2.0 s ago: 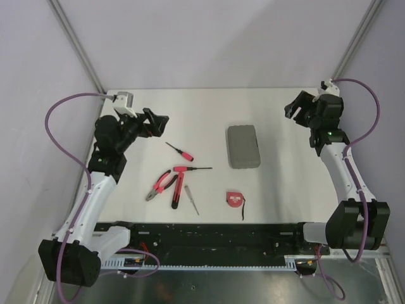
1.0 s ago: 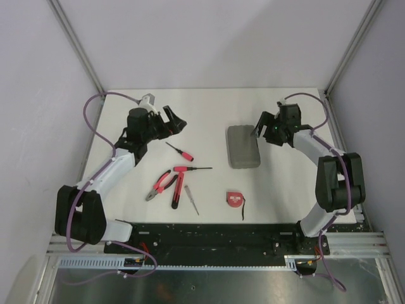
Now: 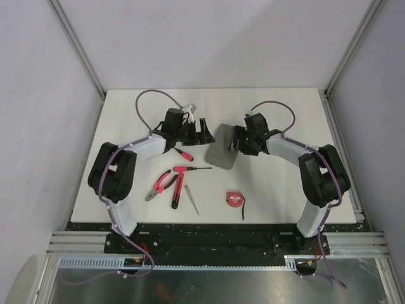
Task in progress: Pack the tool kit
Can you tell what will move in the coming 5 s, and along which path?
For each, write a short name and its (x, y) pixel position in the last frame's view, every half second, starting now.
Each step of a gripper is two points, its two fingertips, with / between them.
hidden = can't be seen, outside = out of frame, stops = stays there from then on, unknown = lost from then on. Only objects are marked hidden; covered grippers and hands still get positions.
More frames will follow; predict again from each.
robot's left gripper: (198, 141)/(213, 140) (201, 143)/(216, 141) (204, 143)/(218, 142) (208, 146)/(219, 144) (210, 145)/(218, 143) (209, 144)/(217, 142) (209, 144)/(218, 141) (212, 145)/(220, 141) (212, 145)/(219, 141) (211, 144)/(217, 141) (202, 145)/(217, 140)
robot's right gripper: (230, 149)/(243, 152) (239, 144)/(242, 145) (239, 148)/(242, 149) (237, 146)/(242, 148) (236, 144)/(239, 146) (237, 141)/(240, 142) (239, 139)/(242, 139) (242, 139)/(242, 139) (249, 140)/(249, 140) (261, 142)/(262, 142) (239, 140)/(244, 141)

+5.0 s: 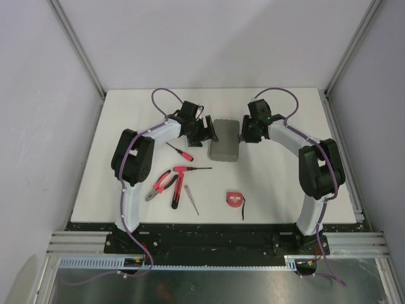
grey plastic tool case: (224, 141) (223, 141) (223, 141) (223, 141) (223, 141) (215, 141) stops
robot's left gripper: (202, 145)/(217, 140) (202, 144)/(216, 140) (202, 144)/(216, 140) (202, 145)/(217, 140) (201, 145)/(216, 140) (202, 144)/(217, 140) (200, 142)/(215, 139) (198, 132)/(216, 133) (204, 132)/(223, 137) (201, 134)/(220, 138) (202, 135)/(221, 140)
robot's right gripper: (240, 140)/(245, 141) (231, 138)/(235, 139) (235, 138)/(240, 140) (232, 137)/(239, 141) (231, 136)/(238, 139) (221, 136)/(227, 140) (225, 130)/(232, 133) (233, 137)/(240, 140) (233, 144)/(237, 146) (232, 137)/(237, 139) (232, 142)/(232, 143)

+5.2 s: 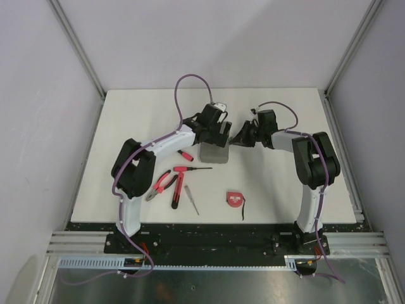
grey plastic tool case: (215, 142) (218, 140) (220, 141) (221, 141) (221, 138) (222, 136) (224, 133) (219, 134) (218, 136) stops
robot's left gripper: (204, 136)/(223, 142) (208, 133)/(228, 139) (212, 135)/(231, 139) (211, 136)/(229, 140) (212, 139)/(231, 142) (215, 139)/(227, 139) (204, 129)/(216, 127) (181, 129)/(192, 126) (177, 135)/(189, 132) (169, 139)/(184, 134) (159, 139)/(178, 132)
robot's right gripper: (231, 142)/(231, 142) (232, 134)/(232, 134) (232, 134)/(232, 134) (234, 135)/(234, 135) (234, 135)/(234, 135) (236, 136)/(236, 136) (240, 135)/(240, 135) (245, 137)/(245, 137) (249, 142)/(249, 142) (251, 137)/(258, 141) (247, 126)/(257, 128)

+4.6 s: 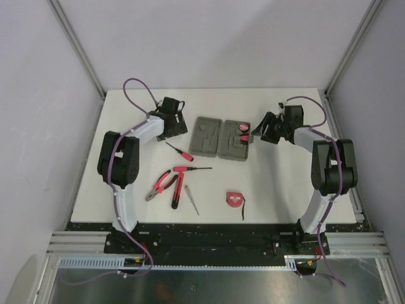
short red-handled screwdriver: (180, 152) (180, 152) (180, 152) (180, 152) (180, 152) (175, 153) (171, 154) (170, 154) (170, 153) (171, 150) (177, 140)
robot's left gripper: (165, 138)/(182, 132) (161, 144)/(179, 137) (167, 150)/(182, 143) (167, 147)/(182, 141) (168, 147)/(174, 145) (170, 146)/(170, 146) (172, 144)/(172, 144) (163, 150)/(178, 147) (166, 160)/(174, 159) (171, 158)/(172, 158) (177, 144)/(178, 143)
robot's right gripper: (253, 133)/(261, 138) (244, 129)/(251, 131) (233, 137)/(239, 138) (233, 139)/(239, 139) (233, 138)/(239, 139) (228, 141)/(234, 141) (220, 145)/(227, 144) (212, 152)/(223, 150) (216, 154)/(226, 152) (216, 148)/(219, 148) (214, 149)/(214, 149)

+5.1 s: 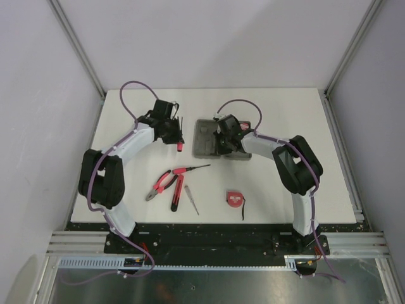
short red-handled screwdriver: (180, 136) (200, 136) (211, 138) (216, 140) (220, 143) stops
robot's left gripper: (181, 142)/(182, 142) (201, 142)/(202, 142) (219, 146)/(219, 146) (220, 149)/(221, 149) (214, 148)/(227, 145) (217, 128)/(220, 128) (218, 129)/(220, 129) (217, 131)/(219, 131) (216, 125)/(218, 125) (217, 126)/(219, 126) (216, 126)/(222, 126)
robot's right gripper: (216, 153)/(216, 153) (220, 143)/(223, 143) (246, 137)/(249, 138) (254, 138)/(257, 139) (254, 140)/(257, 141) (237, 142)/(240, 142) (223, 149)/(224, 149) stops

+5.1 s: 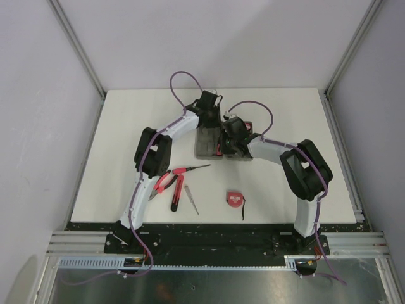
robot's left gripper: (216, 126)/(221, 126) (220, 126)/(220, 126) (221, 126)/(221, 126) (221, 127)/(221, 127) (207, 118)/(224, 115) (166, 121)/(185, 116) (172, 153)/(191, 157) (166, 150)/(186, 151) (150, 148)/(168, 139) (139, 154)/(154, 140) (141, 156)/(155, 142)
robot's right gripper: (220, 150)/(222, 150) (221, 150)/(222, 150) (221, 149)/(221, 149) (221, 149)/(221, 149) (227, 144)/(231, 145) (210, 149)/(218, 146) (212, 155)/(222, 153) (212, 162)/(221, 158) (187, 165)/(191, 157) (186, 175)/(188, 168) (186, 169)/(186, 169)

